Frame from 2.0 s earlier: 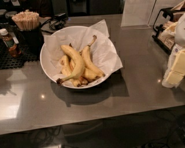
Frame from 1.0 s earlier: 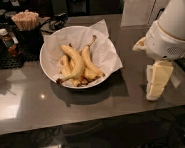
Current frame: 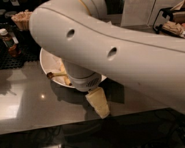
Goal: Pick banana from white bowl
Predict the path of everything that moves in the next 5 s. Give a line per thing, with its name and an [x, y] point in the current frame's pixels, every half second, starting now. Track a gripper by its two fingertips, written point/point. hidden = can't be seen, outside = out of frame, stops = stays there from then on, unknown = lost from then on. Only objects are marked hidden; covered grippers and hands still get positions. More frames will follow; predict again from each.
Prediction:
curved yellow banana: [73, 63] hidden hidden hidden [68, 63] stops
robot gripper: [78, 66]/[105, 117] [61, 61]/[90, 109] [55, 52]/[83, 102] [57, 40]/[83, 91] [59, 29]/[83, 80] [61, 27]/[84, 79] [66, 22]/[88, 74] [67, 26]/[86, 75] [63, 27]/[86, 72] [58, 27]/[87, 68] [58, 27]/[89, 67]

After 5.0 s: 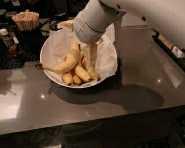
curved yellow banana: [68, 63] [68, 63] [68, 63] [68, 63] [68, 63] [68, 63] [68, 63] [65, 63] [62, 62] [61, 61] [57, 58]
robot gripper: [58, 27]/[89, 67] [54, 25]/[87, 59] [48, 23]/[84, 56] [49, 28]/[84, 60] [47, 34]/[82, 63] [47, 41]/[81, 66] [52, 47]/[80, 71] [58, 56]/[75, 71] [60, 58]/[68, 69] [59, 57]/[67, 67] [55, 54]/[64, 65]

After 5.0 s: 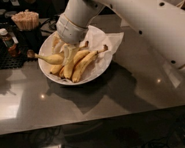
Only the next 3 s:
curved yellow banana: [57, 58] [53, 54] [54, 52] [54, 53] [54, 54] [54, 57] [58, 55]
robot gripper: [55, 54]/[64, 65] [51, 50]/[62, 65] [53, 48]/[65, 66] [54, 49]/[66, 68] [55, 49]/[66, 69] [56, 52]/[64, 72] [59, 54]/[65, 70]

